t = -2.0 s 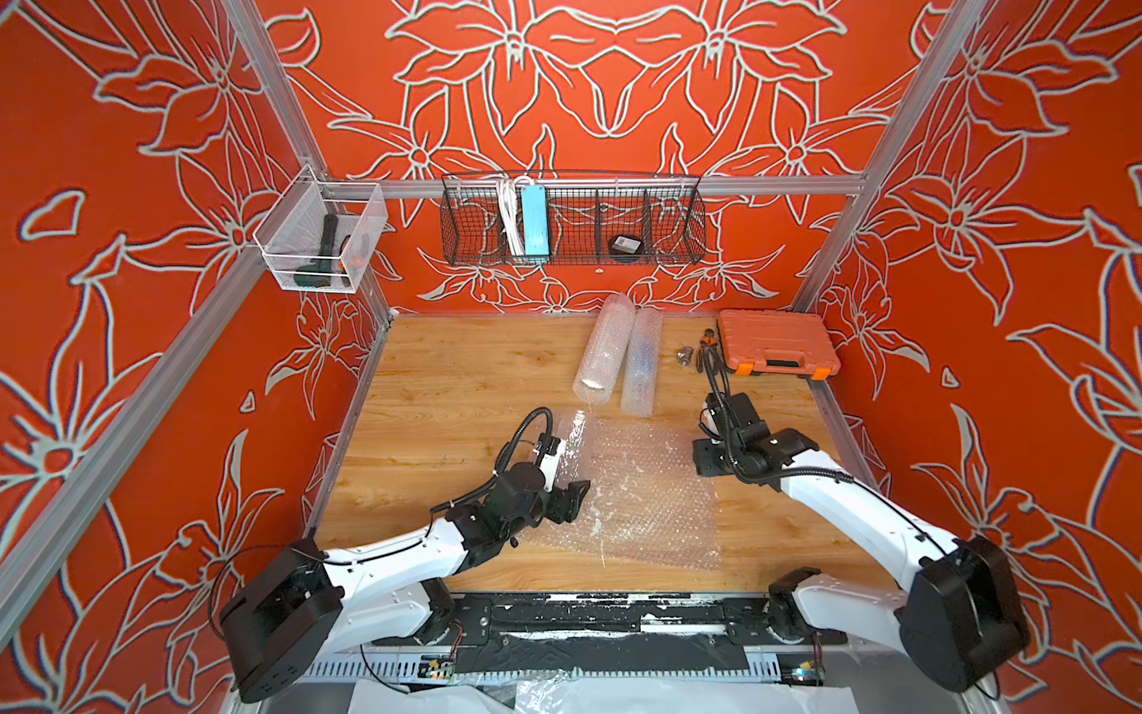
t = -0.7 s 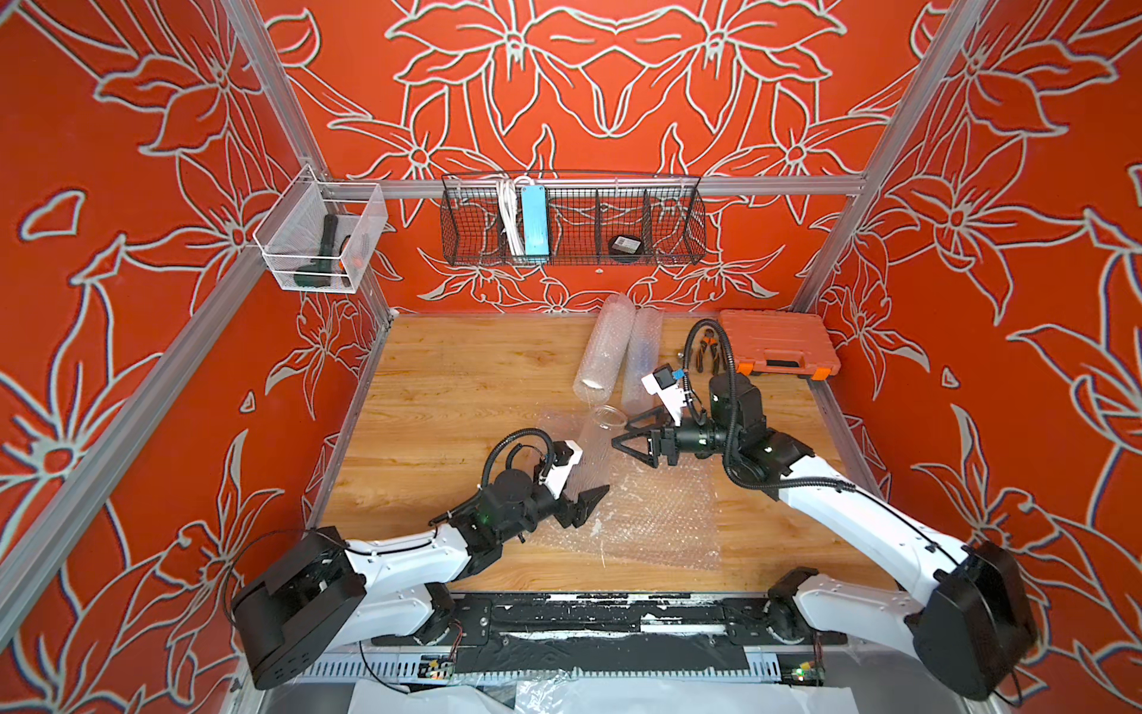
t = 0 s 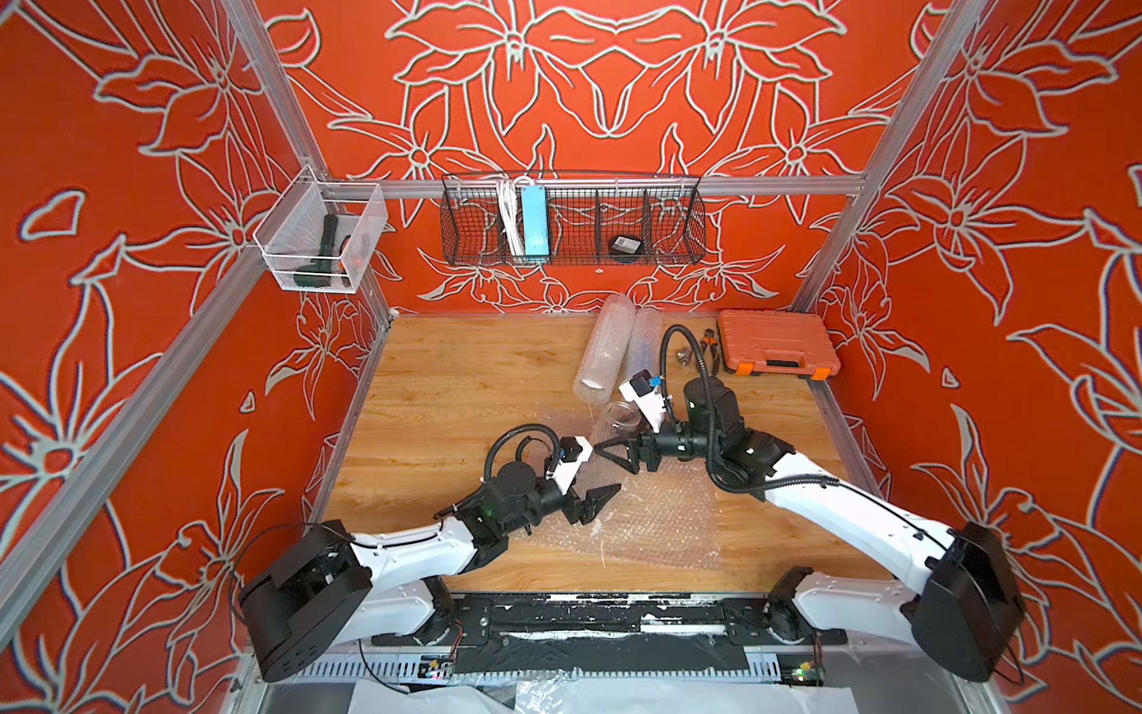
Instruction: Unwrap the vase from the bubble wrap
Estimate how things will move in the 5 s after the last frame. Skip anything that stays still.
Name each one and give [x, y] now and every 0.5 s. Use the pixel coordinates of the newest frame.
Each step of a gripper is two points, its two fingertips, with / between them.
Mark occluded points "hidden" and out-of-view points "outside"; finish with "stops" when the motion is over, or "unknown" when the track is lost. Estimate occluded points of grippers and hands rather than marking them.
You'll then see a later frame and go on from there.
clear glass vase: [608, 448] [608, 445] [607, 442] [607, 439] [597, 431] [563, 397] [527, 354] [514, 333] [500, 317] stops
robot's left gripper: [598, 457]/[620, 486] [596, 455]/[618, 484] [599, 439]/[626, 469] [603, 433]/[630, 456] [606, 433]/[631, 455] [562, 407]/[591, 420] [513, 344]/[544, 350] [507, 324]/[535, 328] [493, 310]/[519, 315] [487, 306]/[512, 311] [483, 313]/[516, 319]
robot's right gripper: [595, 450]/[608, 429] [590, 446]/[604, 426] [590, 444]/[606, 424] [591, 443]/[608, 423] [594, 442]/[613, 420] [627, 421]/[658, 396] [636, 432]/[670, 409] stops

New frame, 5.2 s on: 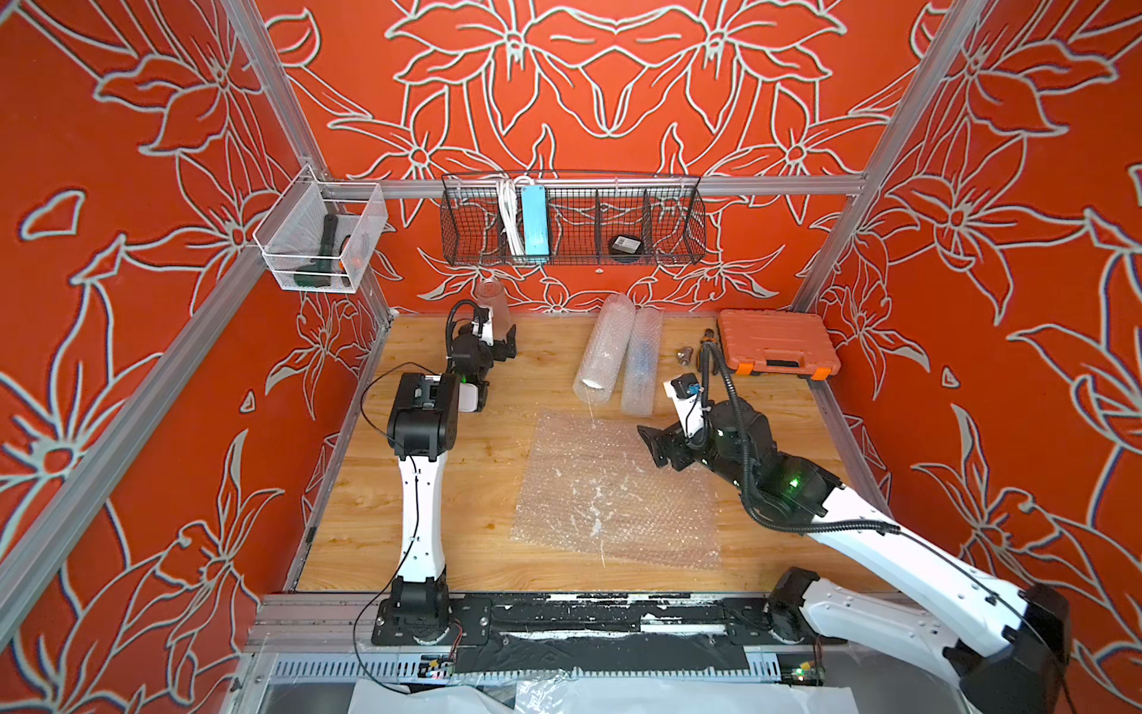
large bubble wrap sheet: [619, 489] [619, 489] [619, 489] [619, 489] [619, 489] [629, 489] [660, 487] [705, 482] [741, 476] stops
robot's left gripper: [482, 320]/[515, 325] [473, 314]/[509, 319] [449, 323]/[488, 318] [500, 394]/[534, 386] [503, 448]/[535, 440] [531, 482]/[559, 479] [571, 502]/[595, 501] [636, 504]/[650, 506] [689, 502]/[704, 505] [654, 476]/[693, 494] [569, 374]/[605, 380]
robot's right gripper: [639, 427]/[676, 406] [643, 428]/[680, 407] [648, 433]/[686, 415] [645, 454]/[680, 440] [633, 494]/[659, 487] [637, 476]/[666, 468] [642, 474]/[673, 465] [655, 468]/[688, 459] [673, 459]/[708, 452] stops

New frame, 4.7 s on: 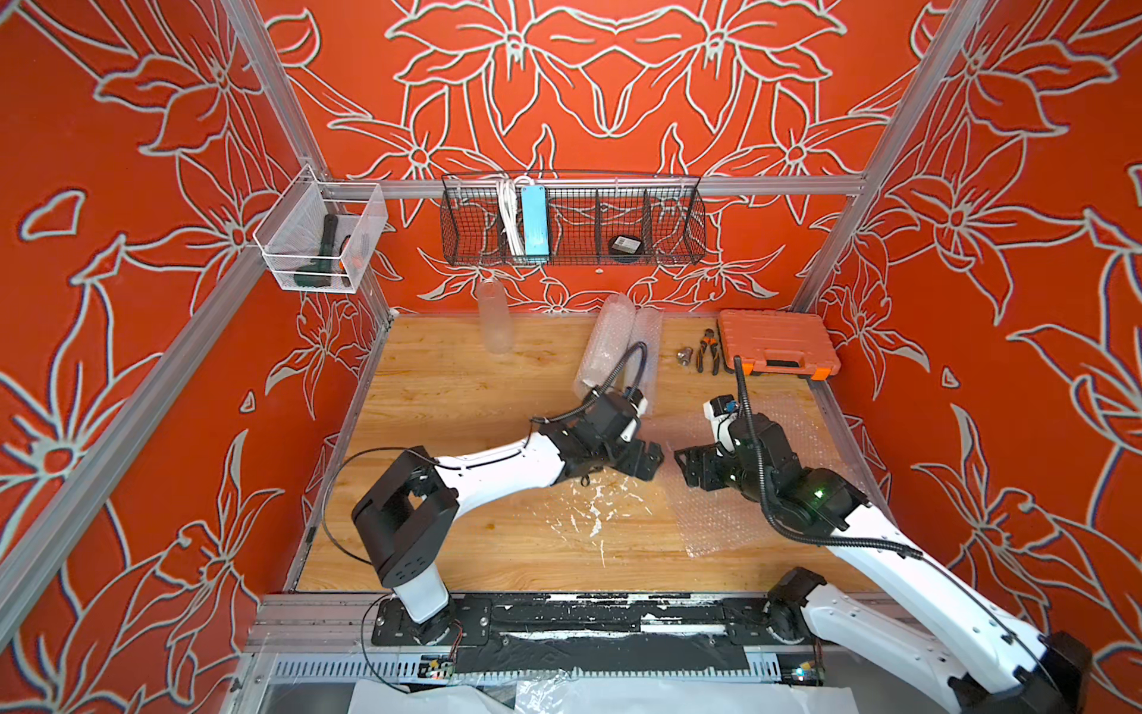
white vase: [605, 346] [605, 346] [605, 346] [605, 346] [598, 376] [590, 413] [582, 450] [580, 458] [581, 460] [587, 466] [593, 480]
bubble wrap sheet: [605, 346] [605, 346] [605, 346] [605, 346] [598, 376] [590, 413] [582, 450] [580, 458] [581, 460] [587, 466] [593, 480]
robot's left gripper: [622, 442]/[660, 457] [565, 359]/[595, 365] [577, 367]/[598, 371] [588, 376]/[589, 377] [569, 404]/[569, 404] [572, 469]/[572, 469] [577, 505]/[581, 506] [542, 447]/[569, 446] [552, 448]/[571, 442] [567, 477]/[583, 475] [562, 487]/[583, 486]
robot's right gripper: [677, 453]/[712, 448] [673, 456]/[709, 451] [673, 457]/[708, 452] [672, 457]/[707, 453] [664, 459]/[697, 455] [637, 460]/[664, 456] [605, 454]/[626, 450] [588, 443]/[609, 439] [582, 440]/[602, 437] [585, 456]/[601, 452] [596, 481]/[611, 477]

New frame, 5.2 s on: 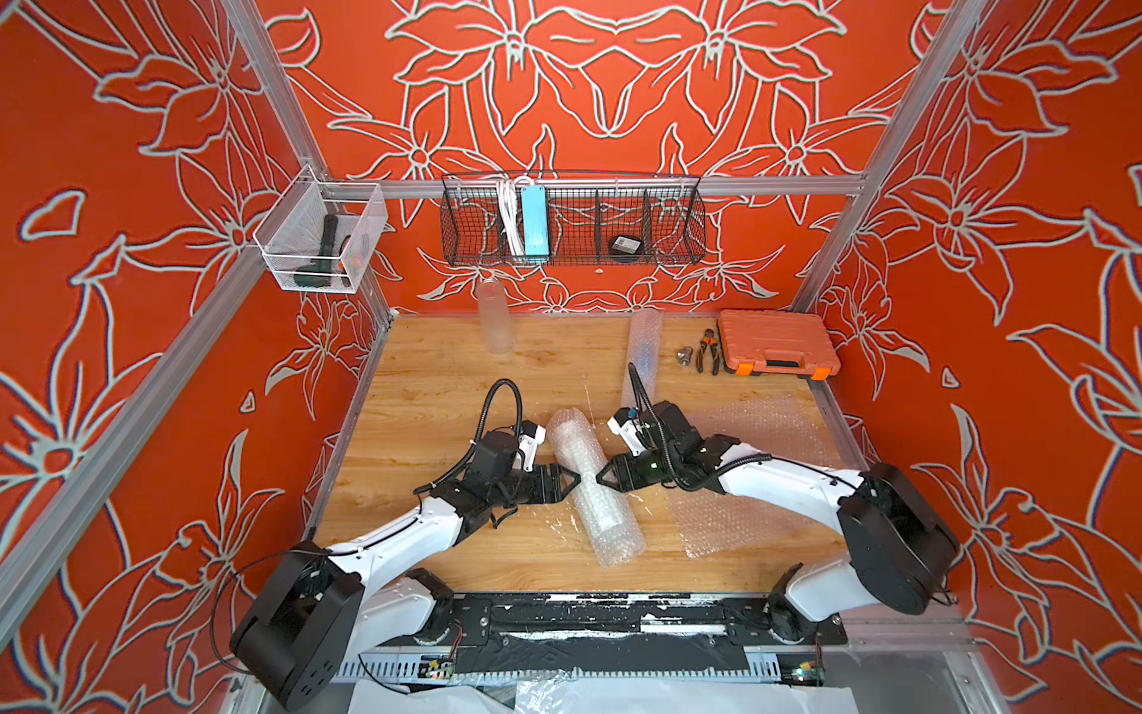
robot's left gripper: [555, 481]/[579, 479] [567, 460]/[588, 457] [566, 462]/[586, 460] [566, 459]/[586, 458] [565, 458]/[585, 457] stops
robot's right gripper: [597, 481]/[612, 477] [602, 478]/[619, 473] [598, 455]/[615, 446] [588, 445]/[603, 435] [592, 443]/[601, 437] [591, 441]/[600, 435] [596, 437]/[597, 436] [600, 432]/[600, 432] [604, 430]/[605, 430] [609, 426]/[610, 426] [602, 432]/[617, 426]

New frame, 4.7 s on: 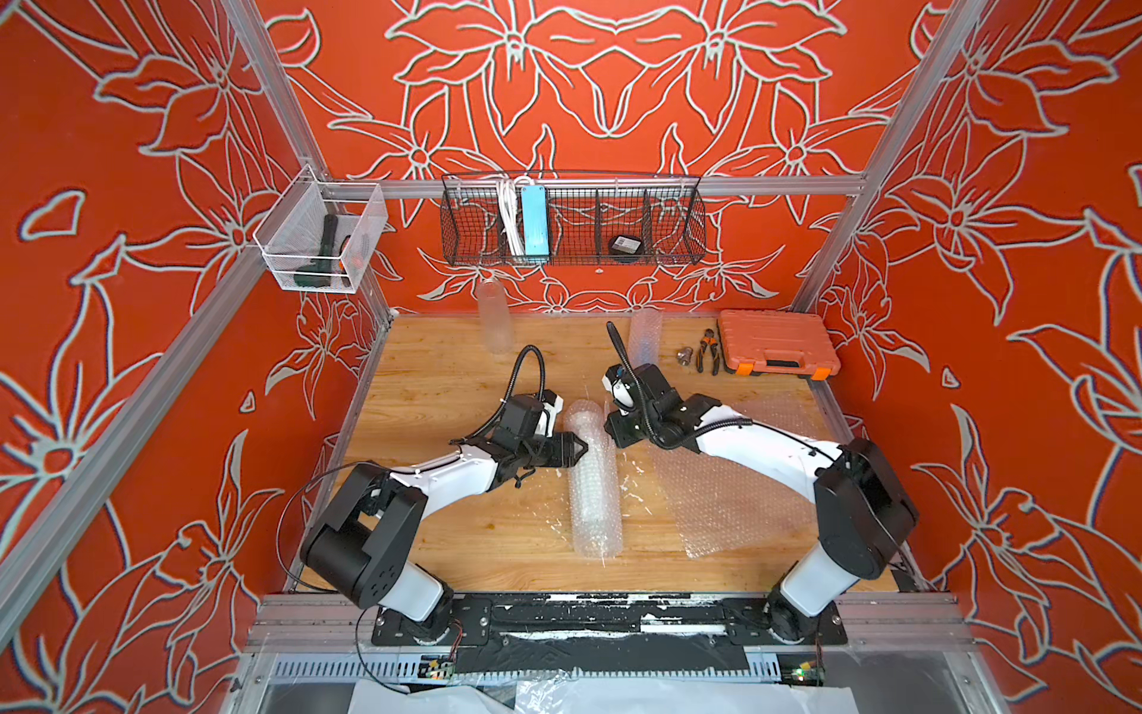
robot's left gripper: [566, 449]/[586, 449] [564, 452]/[586, 452] [558, 472]/[582, 472] [564, 481]/[587, 480] [568, 487]/[590, 486] stops
robot's right gripper: [605, 427]/[615, 423] [604, 445]/[621, 438] [609, 469]/[625, 460] [608, 483]/[624, 476] [605, 500]/[621, 493] [602, 498]/[618, 492] [600, 497]/[614, 493] [601, 494]/[614, 490] [605, 492]/[611, 491] stops

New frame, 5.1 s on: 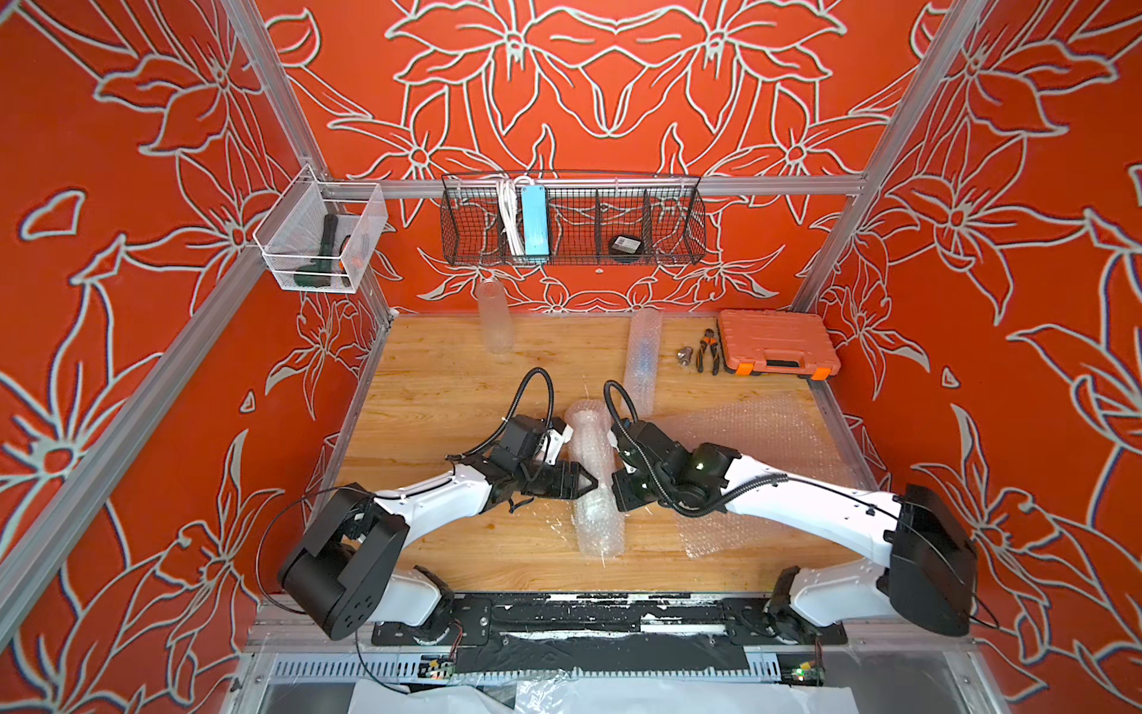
white vase: [592, 478] [592, 478] [592, 478] [592, 478] [592, 478] [592, 478] [588, 477] [583, 475] [580, 475] [576, 474] [563, 472]
robot's left gripper: [572, 484]/[595, 485] [572, 483]/[594, 484] [570, 482]/[593, 483] [569, 481]/[592, 483] [569, 482]/[592, 483] [568, 482]/[592, 483] [560, 479]/[585, 481] [544, 451]/[573, 453] [593, 466]/[618, 474] [584, 470]/[610, 477] [547, 470]/[576, 476]
robot's right gripper: [614, 489]/[615, 489] [615, 490]/[616, 490] [618, 491]/[619, 491] [620, 491]/[623, 489] [622, 476]/[641, 472] [642, 465]/[660, 464] [632, 485]/[638, 484] stops

